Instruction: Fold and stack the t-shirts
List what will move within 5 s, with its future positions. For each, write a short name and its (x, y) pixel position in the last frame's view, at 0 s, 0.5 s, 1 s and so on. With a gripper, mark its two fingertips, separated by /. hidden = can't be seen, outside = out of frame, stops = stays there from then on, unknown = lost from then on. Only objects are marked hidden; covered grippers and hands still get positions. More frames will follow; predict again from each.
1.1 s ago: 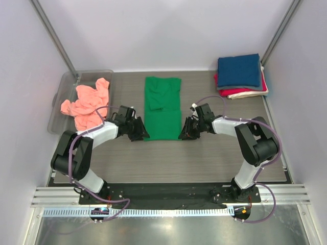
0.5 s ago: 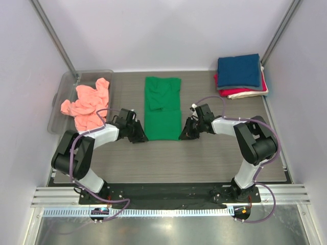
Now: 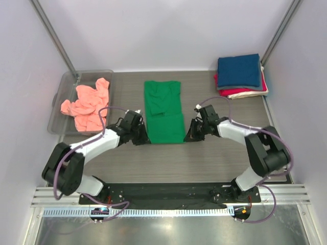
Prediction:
green t-shirt: (164, 113) (169, 130) (170, 135) (170, 133) (168, 131) (167, 130) (166, 130) (164, 130) (181, 112) (210, 81) (226, 69)
robot's left gripper: (151, 142)/(151, 142) (157, 154)/(157, 154) (151, 137)/(151, 137) (149, 121)/(149, 121) (148, 112)/(148, 112) (138, 103)/(146, 101) (126, 123)/(134, 120) (118, 138)/(127, 135) (112, 137)/(123, 135) stops
robot's right gripper: (185, 140)/(185, 140) (196, 148)/(196, 148) (198, 134)/(198, 134) (193, 121)/(193, 121) (187, 110)/(189, 110) (191, 104)/(203, 108) (180, 117)/(190, 122) (170, 121)/(171, 122) (187, 99)/(187, 99) (213, 64)/(214, 64) (232, 53)/(233, 53)

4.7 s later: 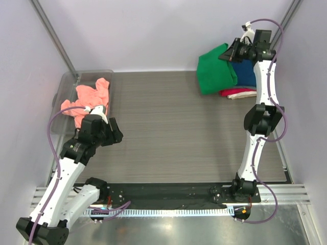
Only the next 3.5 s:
green t-shirt: (216, 70) (235, 67) (238, 68) (240, 70) stops
robot's left gripper: (112, 137)/(123, 134) (113, 137)/(123, 135) (114, 138)/(124, 136) (114, 138)/(124, 136) (114, 138)/(124, 136) (113, 136)/(124, 134) (110, 136)/(122, 133) (98, 136)/(113, 131)
robot's right gripper: (220, 57)/(220, 57) (243, 52)/(243, 52) (251, 55)/(251, 55) (253, 63)/(258, 65) (258, 64)/(267, 72) (273, 47)/(286, 59) (171, 136)/(185, 137) (170, 156)/(185, 152)

